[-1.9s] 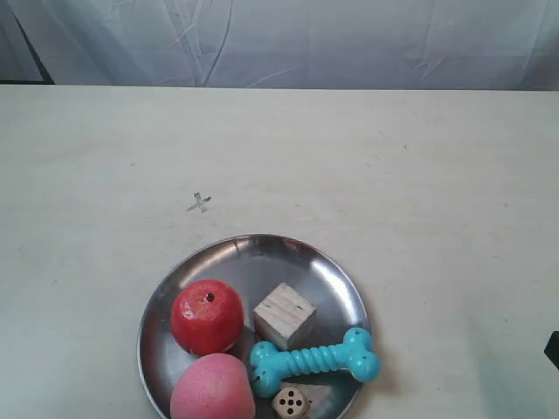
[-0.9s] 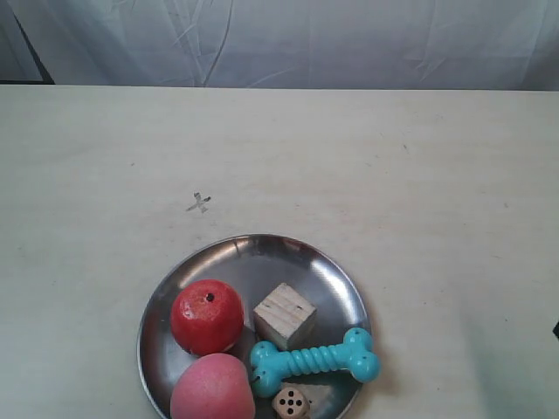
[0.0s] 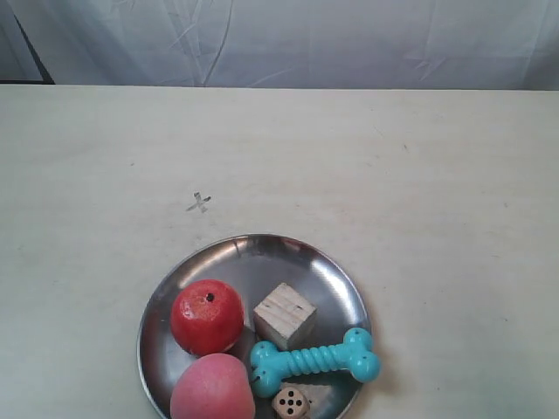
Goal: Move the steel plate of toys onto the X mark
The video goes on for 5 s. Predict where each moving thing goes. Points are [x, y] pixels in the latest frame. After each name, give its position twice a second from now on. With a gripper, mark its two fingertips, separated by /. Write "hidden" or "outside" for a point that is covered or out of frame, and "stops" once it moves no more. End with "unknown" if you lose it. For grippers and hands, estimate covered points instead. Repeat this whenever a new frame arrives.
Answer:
robot's left gripper: outside [29, 163]/[29, 163] [80, 251]/[82, 251] [90, 327]/[128, 310] [90, 349]/[128, 329] [118, 351]/[152, 331] [136, 355]/[167, 336] [139, 352]/[169, 334] stops
robot's right gripper: [557, 189]/[557, 189] [499, 204]/[499, 204] [390, 238]/[435, 242] [367, 266]/[409, 270] [350, 296]/[391, 296] [349, 306]/[390, 307] [355, 337]/[400, 343] [339, 329]/[382, 342] [336, 333]/[378, 351] [333, 335]/[373, 353] [325, 373]/[365, 394]

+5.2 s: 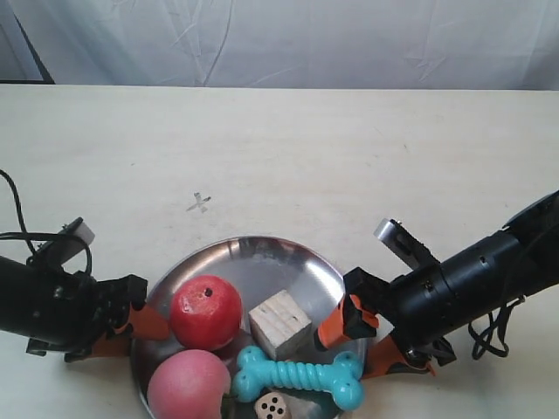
round steel plate of toys: [248, 340] [254, 335] [255, 332] [254, 330] [253, 324] [252, 316] [253, 315] [253, 314] stops
robot's left gripper: [144, 350]/[174, 334] [160, 340]/[186, 327] [166, 335]/[170, 333] [165, 334]/[170, 332] [165, 333]/[170, 331] [166, 330]/[171, 327] [166, 330]/[171, 327] [167, 332]/[171, 329] [168, 336]/[172, 334] stops
robot's right gripper: [324, 370]/[365, 392] [337, 374]/[363, 386] [336, 372]/[362, 385] [333, 365]/[358, 380] [333, 353]/[357, 368] [334, 321]/[357, 338] [334, 321]/[357, 337] [334, 319]/[357, 334] [331, 312]/[359, 331] [338, 312]/[358, 326] [333, 311]/[357, 327]

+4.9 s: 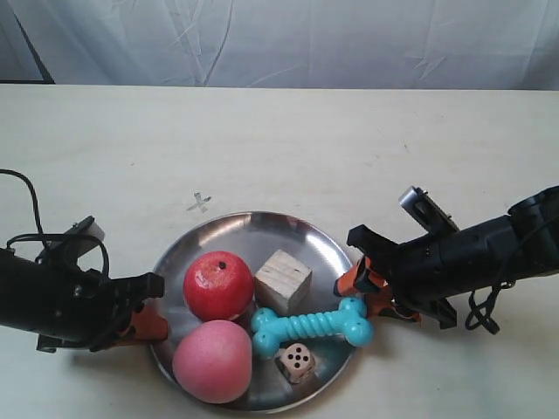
round steel plate of toys: [255, 312] [267, 321] [273, 337] [274, 350] [268, 354] [262, 354] [253, 305] [229, 227] [200, 209] [188, 211] [188, 213]
robot's left gripper: [169, 337]/[174, 335] [175, 342]/[179, 340] [179, 348]/[181, 347] [179, 348]/[181, 347] [173, 345]/[175, 344] [170, 334]/[172, 334] [166, 308]/[170, 306] [136, 201]/[143, 199] [120, 214]/[126, 212] [100, 220]/[112, 217] [77, 213]/[107, 208]
robot's right gripper: [332, 310]/[357, 327] [338, 285]/[364, 294] [349, 316]/[376, 322] [366, 361]/[397, 369] [372, 368]/[377, 369] [369, 375]/[372, 377] [373, 312]/[376, 313] [323, 201]/[325, 202] [295, 208]/[298, 209] [285, 195]/[305, 200] [305, 180]/[314, 181]

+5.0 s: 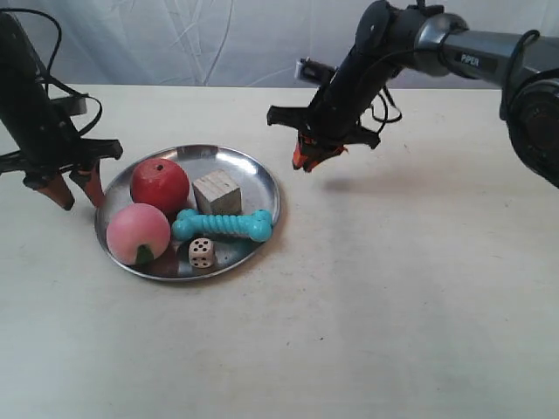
robot's left gripper: [77, 213]/[107, 208] outside outside outside outside outside outside outside stops
robot's right gripper: [305, 180]/[314, 181] [379, 11]/[379, 11] [476, 121]/[477, 121] [509, 218]/[509, 218] outside [553, 310]/[553, 310] stops

